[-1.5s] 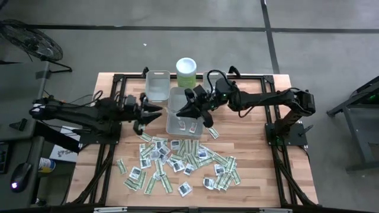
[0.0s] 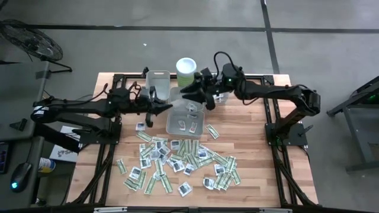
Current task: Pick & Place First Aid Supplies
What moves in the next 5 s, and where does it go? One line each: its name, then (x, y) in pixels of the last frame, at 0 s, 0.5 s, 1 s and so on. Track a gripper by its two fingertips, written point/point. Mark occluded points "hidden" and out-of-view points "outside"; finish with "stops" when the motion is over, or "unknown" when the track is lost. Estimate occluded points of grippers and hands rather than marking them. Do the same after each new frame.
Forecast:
green wrapped bandage: (176, 104) hidden hidden hidden (158, 96) stops
robot's left gripper: (173, 103)/(173, 103) (157, 86)/(157, 86) (155, 87)/(155, 87) (155, 87)/(156, 89) (153, 81)/(157, 85) (140, 94)/(144, 96) (139, 111)/(142, 115) (141, 117)/(145, 119) (140, 120)/(145, 121) (142, 123)/(147, 124) (141, 123)/(146, 124)
robot's right gripper: (183, 96)/(181, 91) (193, 87)/(195, 81) (195, 87)/(198, 81) (195, 87)/(198, 82) (196, 90)/(200, 85) (200, 95)/(204, 90) (200, 96)/(204, 90) (201, 99)/(204, 93) stops

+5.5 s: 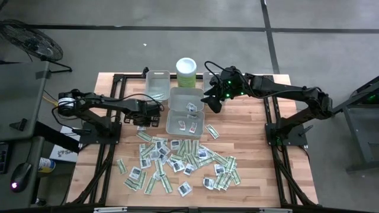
square blue-white wipe packet: (142, 126) (144, 123) hidden hidden hidden (186, 106) stops
robot's left gripper: (140, 126)/(143, 126) (144, 125)/(144, 125) (160, 109)/(160, 109) (177, 99)/(177, 99) (183, 100)/(183, 100) (187, 103)/(187, 103) (186, 100)/(186, 102) (179, 99)/(181, 102) (170, 111)/(172, 115) (168, 119)/(170, 123) (159, 119)/(162, 123)
robot's right gripper: (201, 100)/(204, 95) (202, 101)/(205, 96) (204, 102)/(207, 97) (205, 99)/(209, 94) (207, 98)/(211, 93) (207, 97)/(211, 93) (207, 98)/(211, 94) (208, 102)/(212, 98) (210, 120)/(213, 114) (213, 138)/(215, 132) (208, 147)/(211, 143)

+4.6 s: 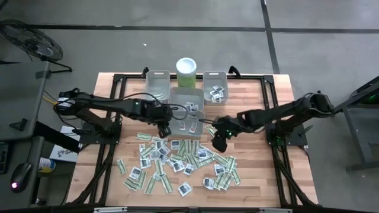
square blue-white wipe packet: (202, 154) (202, 154) (202, 154) hidden hidden hidden hidden (192, 131) (192, 125) (193, 115) (194, 107)
robot's left gripper: (166, 118)/(168, 122) (158, 118)/(161, 122) (155, 117)/(158, 120) (153, 118)/(155, 121) stops
robot's right gripper: (211, 142)/(214, 136) (208, 148)/(211, 143) (205, 154)/(207, 147) (202, 157)/(202, 151) (202, 154)/(202, 148) (203, 152)/(203, 151) (204, 150)/(204, 150) (198, 138)/(199, 138) (189, 108)/(189, 108) (193, 100)/(194, 99) (191, 104)/(193, 100)

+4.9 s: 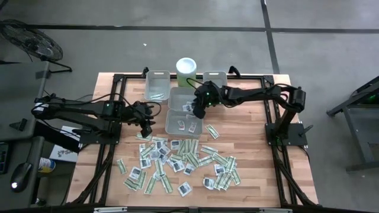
green wrapped bandage: (212, 131) (212, 131) (212, 131) hidden hidden hidden hidden hidden hidden (186, 120) (176, 121)
robot's left gripper: (153, 118)/(155, 122) (153, 118)/(155, 122) (153, 118)/(155, 122) (153, 118)/(155, 122) (153, 118)/(155, 122) (153, 118)/(155, 122) (153, 118)/(155, 122) (154, 118)/(156, 122) (163, 119)/(164, 123) (169, 118)/(169, 123) (170, 119)/(170, 124)
robot's right gripper: (191, 104)/(193, 101) (201, 106)/(203, 101) (218, 129)/(217, 123) (217, 138)/(215, 132) (216, 138)/(214, 133) (219, 139)/(217, 134) (220, 138)/(220, 136) (219, 135)/(219, 135) (206, 127)/(206, 127) (192, 126)/(192, 126) (182, 123)/(182, 123)

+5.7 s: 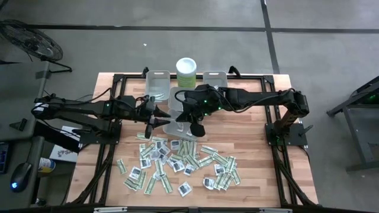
green wrapped bandage: (169, 120) (169, 118) (165, 107) (160, 96) (156, 89) (157, 92) (160, 95) stops
robot's left gripper: (171, 117)/(170, 122) (171, 119)/(171, 119) (168, 115)/(168, 115) (155, 95)/(155, 95) (154, 94)/(154, 94) (154, 92)/(156, 93) (157, 89)/(160, 91) (151, 91)/(154, 93) (157, 104)/(159, 107) (158, 109)/(160, 112) (159, 111)/(161, 114)
robot's right gripper: (177, 120)/(177, 120) (177, 117)/(177, 117) (177, 111)/(178, 104) (183, 98)/(187, 91) (186, 98)/(190, 91) (187, 98)/(191, 92) (201, 106)/(205, 99) (212, 122)/(216, 116) (223, 149)/(224, 143) (224, 160)/(223, 152) (221, 162)/(221, 155)

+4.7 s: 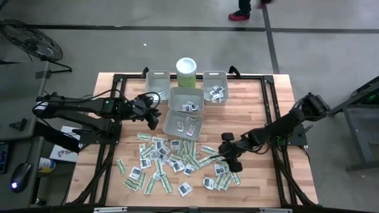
green wrapped bandage: (220, 159) (220, 159) (220, 159) (220, 159) (219, 160) (217, 159) (217, 159) (217, 159) (216, 156) (215, 151) (214, 148)
robot's right gripper: (221, 161)/(219, 154) (221, 165)/(221, 158) (221, 163)/(221, 158) (222, 160)/(222, 160) (220, 160)/(220, 160) (216, 156)/(216, 156) (219, 162)/(219, 158) (216, 165)/(217, 159) (216, 160)/(216, 160) (215, 158)/(215, 158) (210, 140)/(210, 140)

